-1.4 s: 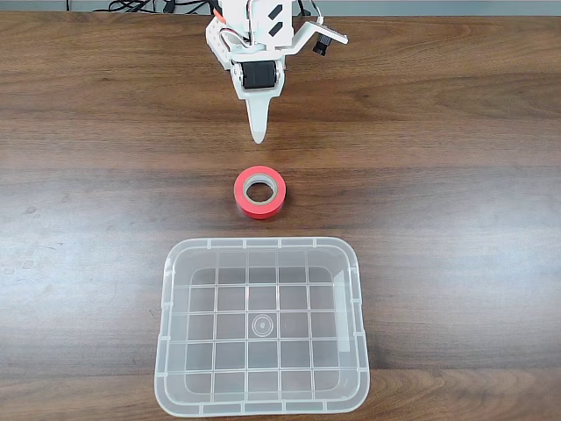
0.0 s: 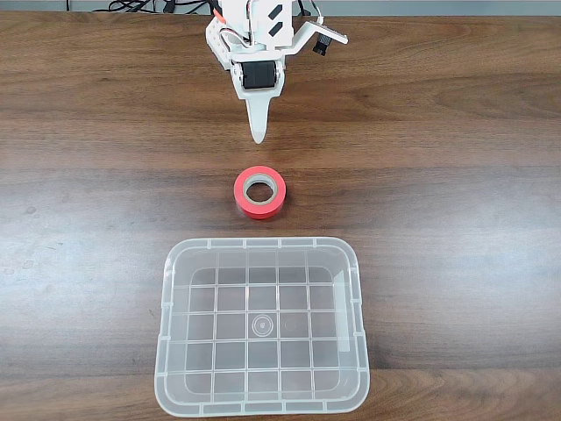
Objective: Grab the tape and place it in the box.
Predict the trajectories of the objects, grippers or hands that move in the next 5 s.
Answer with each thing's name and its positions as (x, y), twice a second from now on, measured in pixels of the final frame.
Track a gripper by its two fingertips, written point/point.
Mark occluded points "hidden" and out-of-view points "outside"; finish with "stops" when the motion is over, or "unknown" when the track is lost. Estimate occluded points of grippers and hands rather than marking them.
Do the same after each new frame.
red tape roll: (259, 192) (259, 192) (259, 192) (259, 192) (259, 192) (259, 192) (259, 192) (259, 190) (258, 188) (254, 185) (251, 179)
gripper: (260, 151)/(260, 151) (261, 147)/(261, 147) (261, 134)/(261, 134) (260, 139)/(260, 139) (260, 179)/(260, 179) (260, 189)/(260, 189) (258, 187)/(256, 168) (257, 185)/(256, 171) (258, 188)/(257, 184) (254, 184)/(254, 179) (252, 178)/(252, 173)

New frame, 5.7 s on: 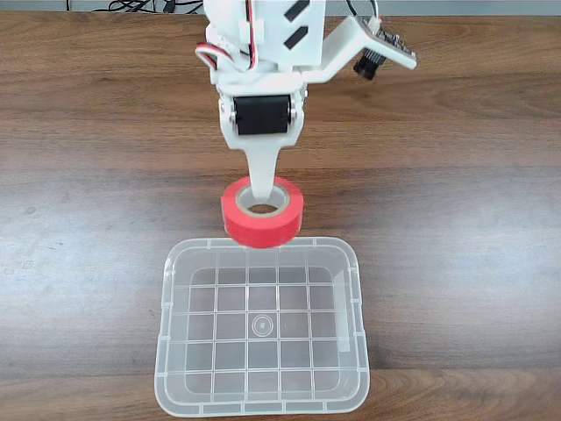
red tape roll: (262, 211) (280, 306) (282, 327) (287, 341) stops
gripper: (265, 209)/(264, 204) (280, 302)/(279, 295) (282, 316)/(280, 309) (282, 319)/(279, 300) (280, 305)/(279, 296) (280, 252)/(280, 252) (271, 132)/(271, 132) (263, 106)/(263, 106) (262, 133)/(262, 132) (262, 144)/(262, 143) (262, 144)/(262, 144)

